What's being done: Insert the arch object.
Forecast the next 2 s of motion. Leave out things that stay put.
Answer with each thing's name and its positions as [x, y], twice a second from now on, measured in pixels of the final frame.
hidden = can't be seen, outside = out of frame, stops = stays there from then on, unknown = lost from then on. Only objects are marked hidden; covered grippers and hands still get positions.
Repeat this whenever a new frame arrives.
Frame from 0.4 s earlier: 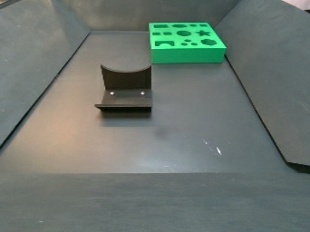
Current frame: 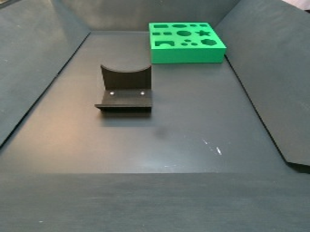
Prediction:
green arch piece: hidden [157, 2] [162, 17] [166, 28] [168, 30]

